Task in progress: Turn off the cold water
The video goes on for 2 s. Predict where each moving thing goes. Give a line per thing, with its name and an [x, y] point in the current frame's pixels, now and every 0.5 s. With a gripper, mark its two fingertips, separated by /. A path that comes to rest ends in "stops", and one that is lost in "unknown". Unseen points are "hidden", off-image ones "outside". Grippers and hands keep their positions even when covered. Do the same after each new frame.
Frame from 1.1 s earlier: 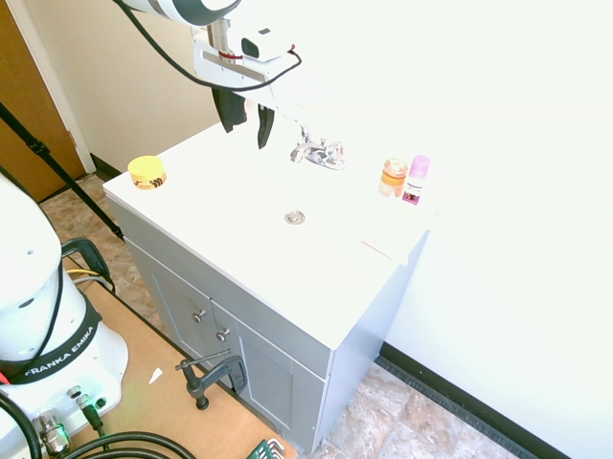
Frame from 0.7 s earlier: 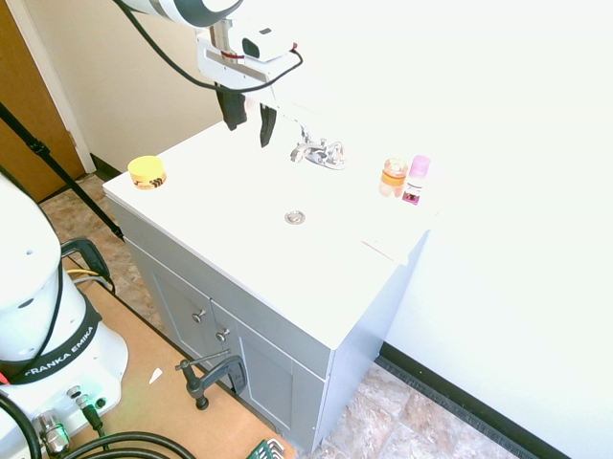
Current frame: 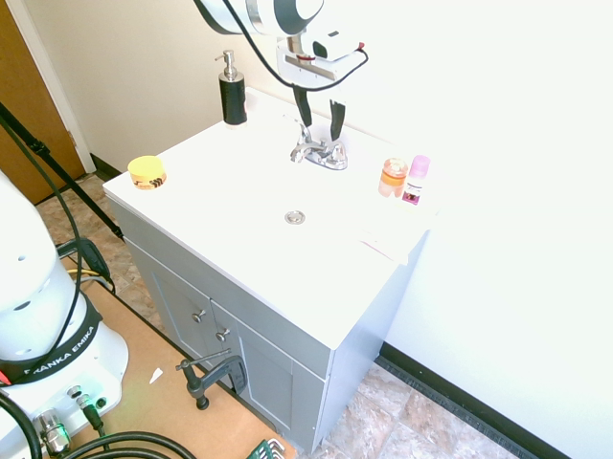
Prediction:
gripper: [339, 128]/[315, 116] [348, 146]/[326, 136] [361, 154]/[339, 144] [380, 153]/[357, 144] [358, 139]/[335, 127]

